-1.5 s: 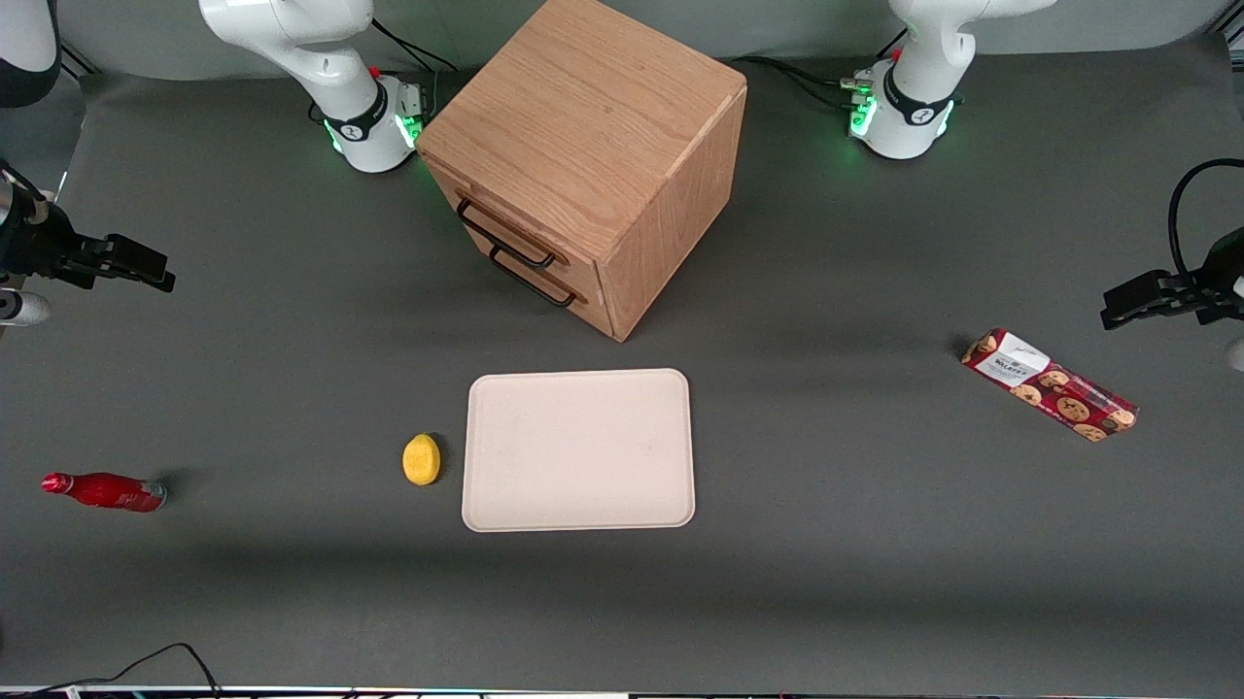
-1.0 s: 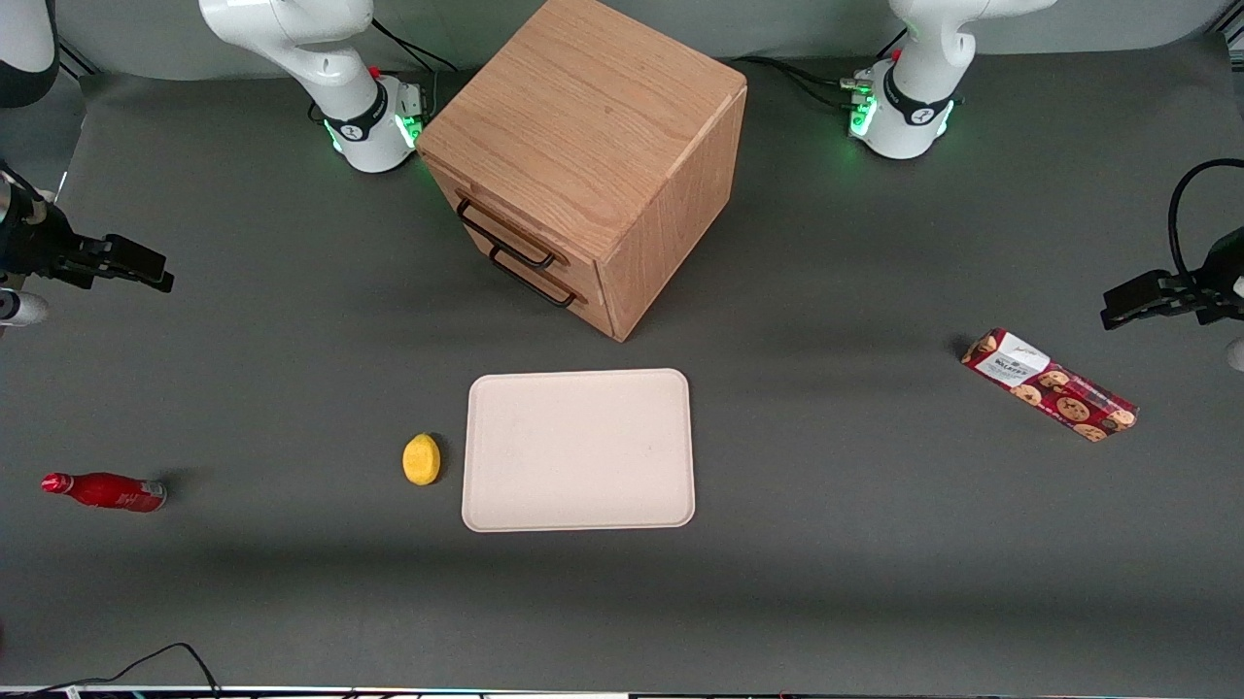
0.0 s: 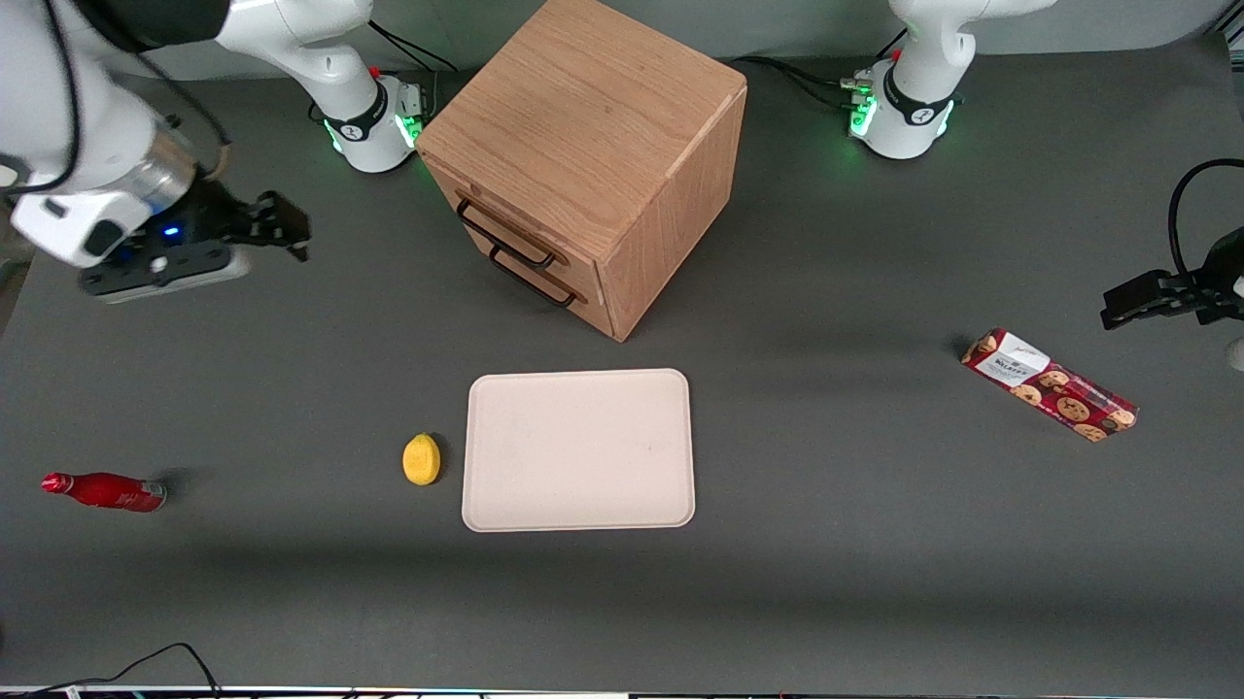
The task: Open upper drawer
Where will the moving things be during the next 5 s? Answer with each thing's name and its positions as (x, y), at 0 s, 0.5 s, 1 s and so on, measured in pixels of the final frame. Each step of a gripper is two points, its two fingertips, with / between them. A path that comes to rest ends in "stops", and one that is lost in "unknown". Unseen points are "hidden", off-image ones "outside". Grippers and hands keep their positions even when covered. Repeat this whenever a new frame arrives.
gripper: (222, 274)/(299, 257) (330, 234)/(404, 203) (383, 235)/(446, 193) (425, 276)/(479, 234) (455, 281)/(500, 240) (461, 281)/(504, 240) (466, 281)/(508, 239) (445, 258)/(489, 210) (262, 275)/(325, 243) (138, 275)/(210, 263) (176, 273)/(250, 253)

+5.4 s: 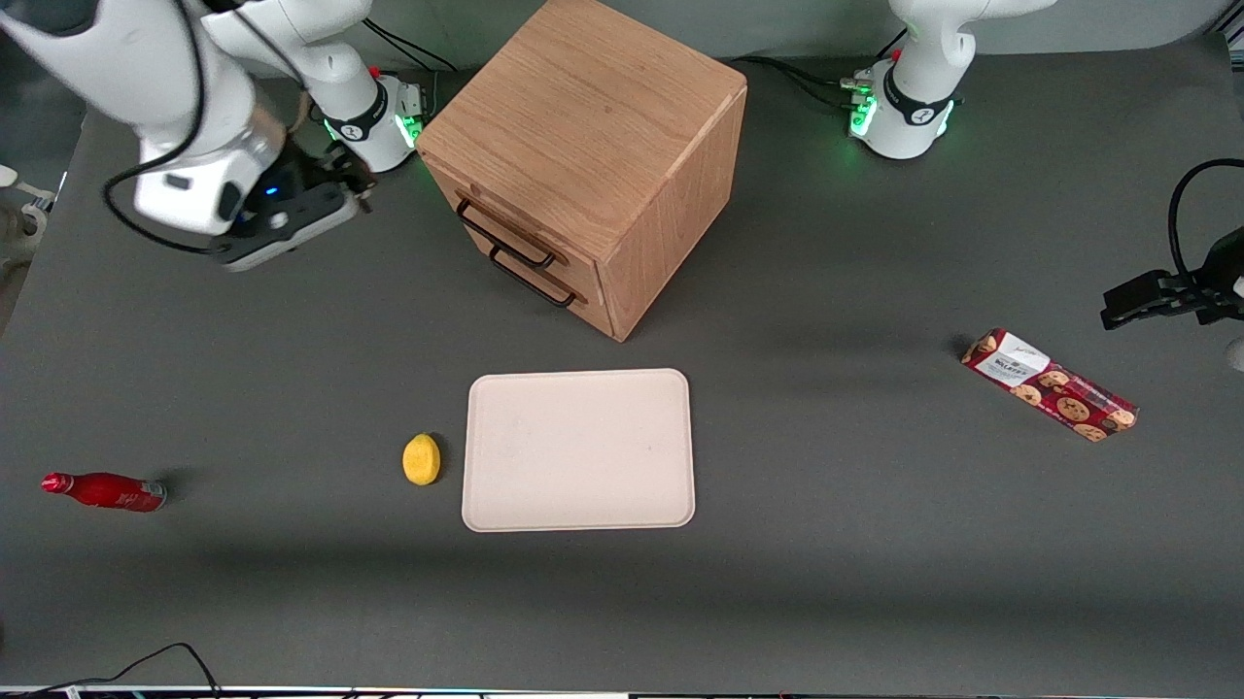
wooden upper drawer with black handle: (573, 165) (573, 165) (573, 165) (573, 165) (573, 165) (573, 165) (573, 165) (559, 183) (537, 209) (517, 233) (500, 253)
gripper: (297, 242)/(366, 206) (393, 212)/(450, 165) (428, 241)/(478, 193) (458, 270)/(501, 225) (466, 273)/(507, 230) (471, 278)/(511, 235) (475, 287)/(512, 242) (460, 305)/(494, 258) (430, 341)/(463, 293) (409, 370)/(440, 320) (387, 394)/(419, 343)

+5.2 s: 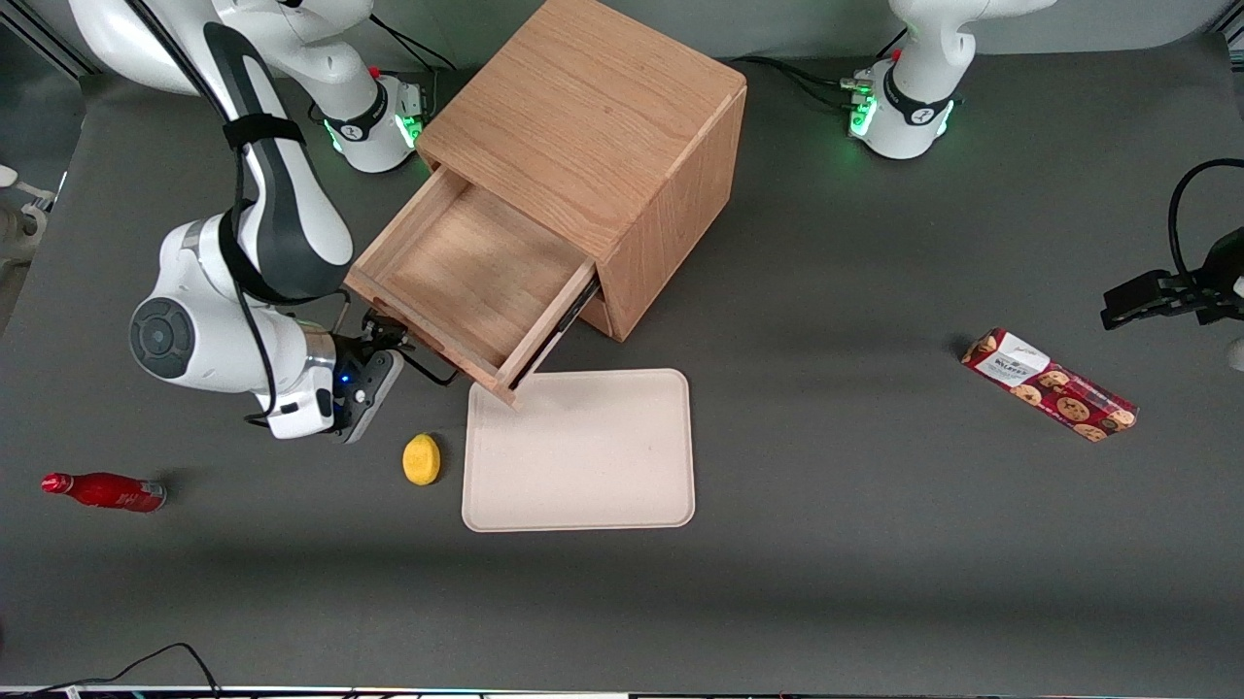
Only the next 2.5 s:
wooden upper drawer with black handle: (494, 260) (469, 289) stops
gripper: (378, 402)/(408, 350) (347, 431)/(379, 378) (347, 433)/(378, 380) (314, 402)/(355, 350) (252, 281)/(323, 256) (141, 287)/(212, 283)

